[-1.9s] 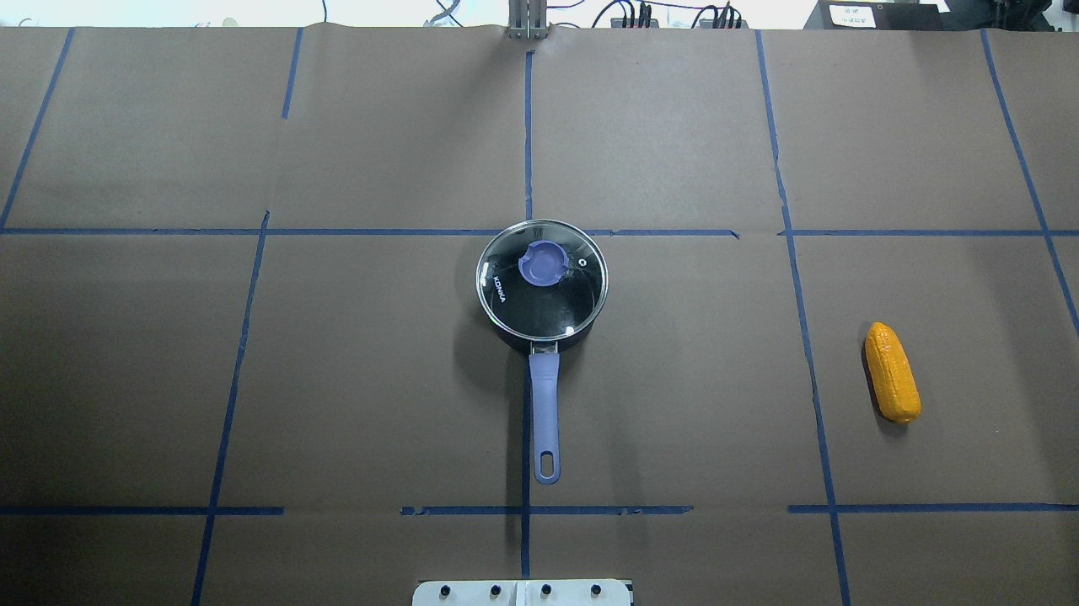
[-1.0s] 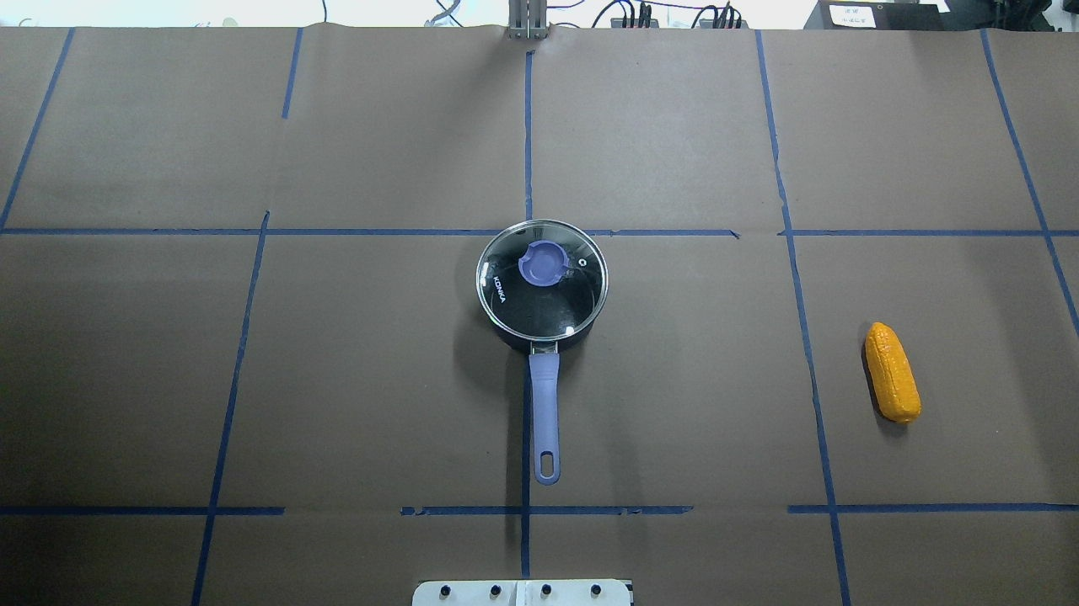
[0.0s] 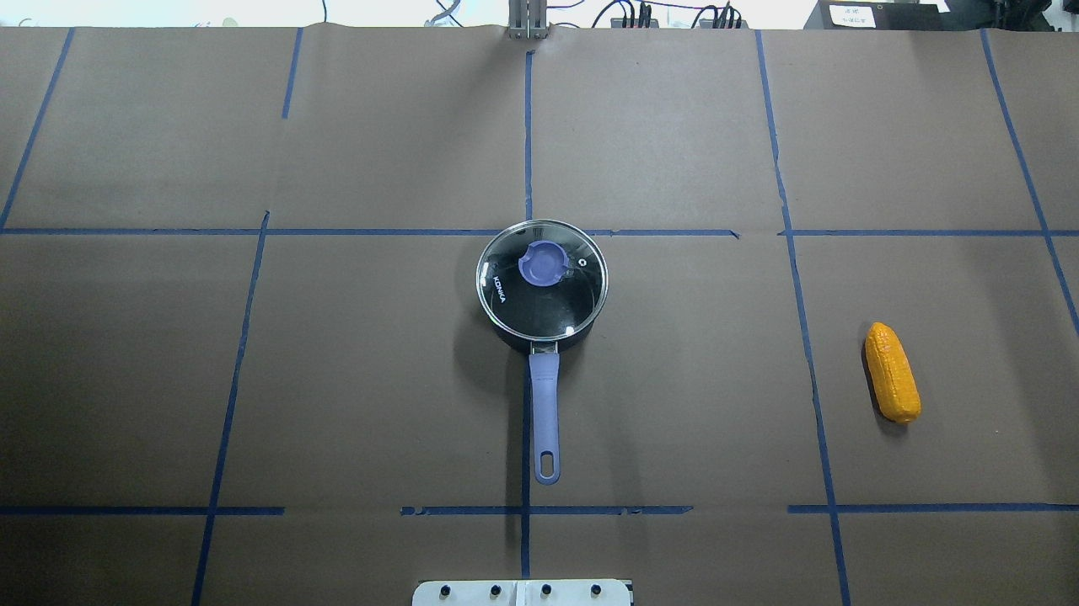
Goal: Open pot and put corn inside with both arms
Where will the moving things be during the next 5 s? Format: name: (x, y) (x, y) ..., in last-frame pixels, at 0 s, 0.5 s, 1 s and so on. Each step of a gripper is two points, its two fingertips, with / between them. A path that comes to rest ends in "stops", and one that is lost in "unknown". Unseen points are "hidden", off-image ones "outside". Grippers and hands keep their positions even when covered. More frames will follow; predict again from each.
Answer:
robot's left gripper: outside outside/(29, 254) (167, 278)/(250, 273) (328, 251)/(410, 246) (449, 220)/(528, 214) (507, 240)/(579, 232) (507, 262)/(577, 256) (508, 274)/(576, 268) (510, 277)/(577, 271) (514, 278)/(573, 273) (528, 269)/(577, 265)

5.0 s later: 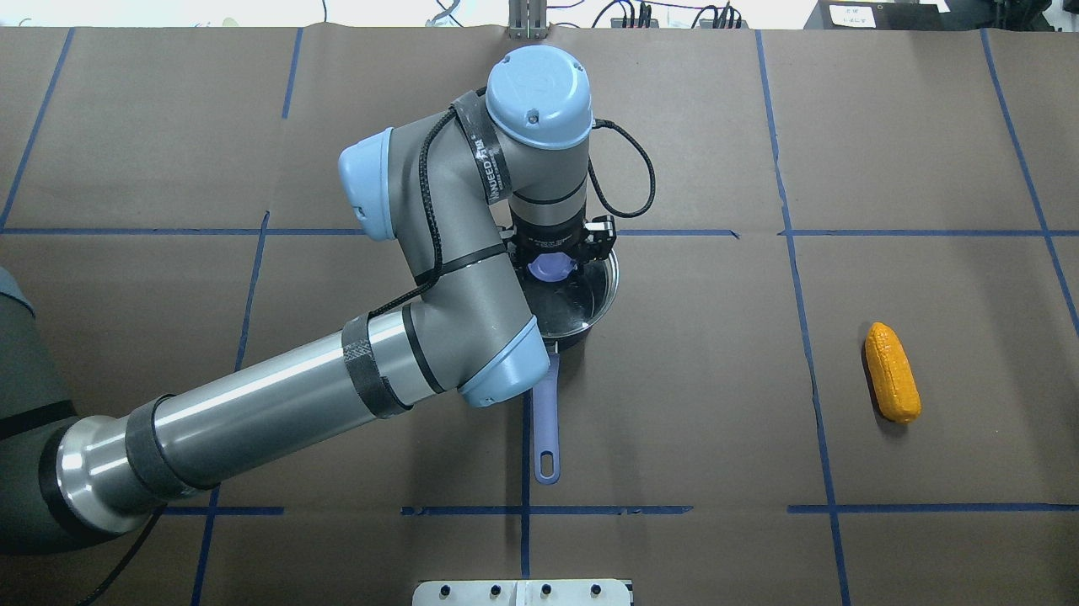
glass lid with blue knob: (551, 274) (513, 269) (419, 277) (390, 294) (360, 311) (352, 317) stops
robot's left gripper: (528, 270)/(577, 266) (488, 266)/(538, 262) (392, 275)/(442, 272) (345, 291)/(394, 290) (330, 308)/(378, 307) (330, 313)/(376, 312) (324, 318)/(368, 316) (316, 317)/(373, 315) (309, 309)/(375, 306) (300, 300)/(368, 296) (294, 287)/(363, 280)
robot's right gripper: outside outside outside outside (1014, 204)/(1073, 218) (938, 230)/(1000, 245) (906, 242)/(969, 257) (898, 249)/(961, 263) (882, 274)/(944, 286) (860, 322)/(922, 332) (858, 361)/(920, 368)

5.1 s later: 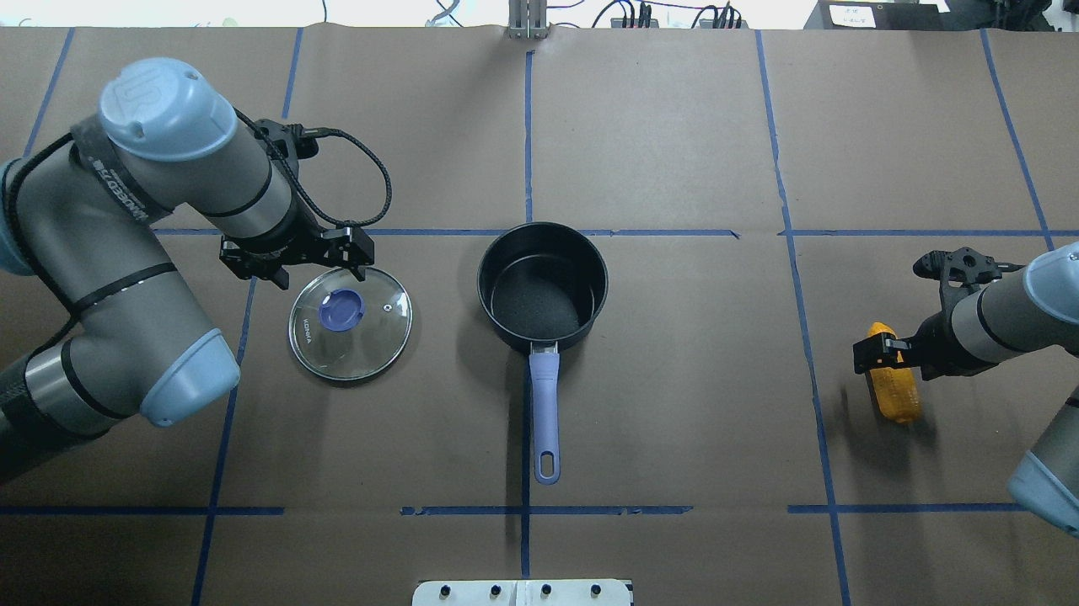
yellow corn cob: (892, 372) (892, 372) (893, 369) (877, 349) (767, 287) (664, 271) (574, 270) (560, 281) (545, 291) stops
robot's left gripper: (291, 284)/(360, 277) (262, 264)/(333, 255) (173, 243)/(245, 237) (40, 213)/(116, 216) outside/(17, 205) outside outside outside outside outside outside
robot's right gripper: (859, 365)/(921, 371) (865, 368)/(920, 373) (878, 368)/(904, 370) (857, 343)/(883, 345) (758, 285)/(785, 287) (649, 264)/(677, 267) (552, 262)/(580, 267) (532, 273)/(560, 277) (513, 265)/(571, 274) (526, 247)/(594, 259) (654, 225)/(723, 232)

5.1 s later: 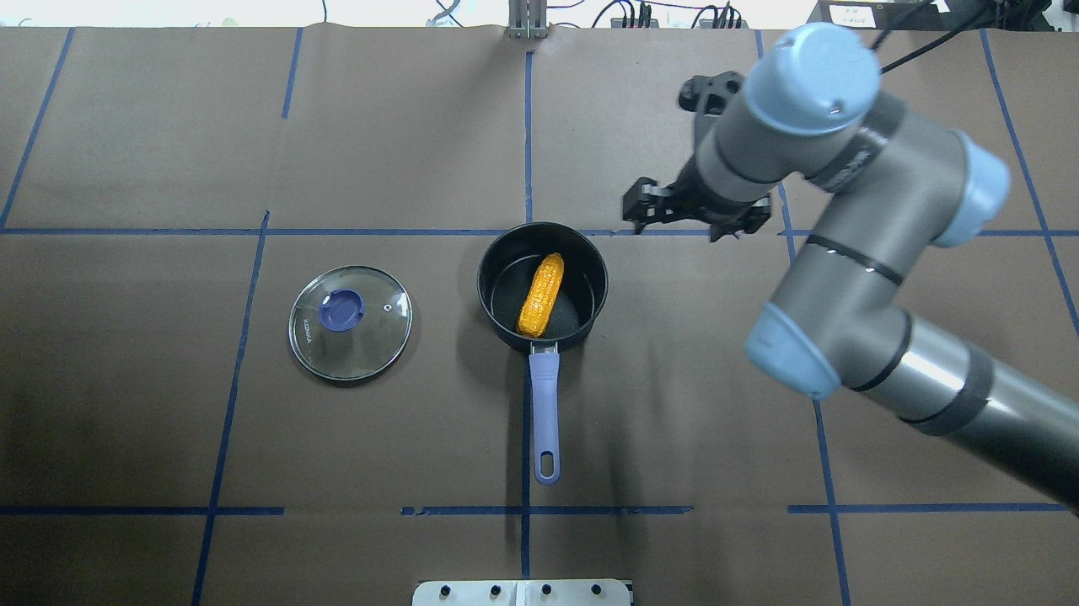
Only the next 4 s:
robot's right gripper: (688, 220)/(756, 225) (819, 206)/(886, 204) (959, 211)/(1023, 205) outside outside outside outside outside outside

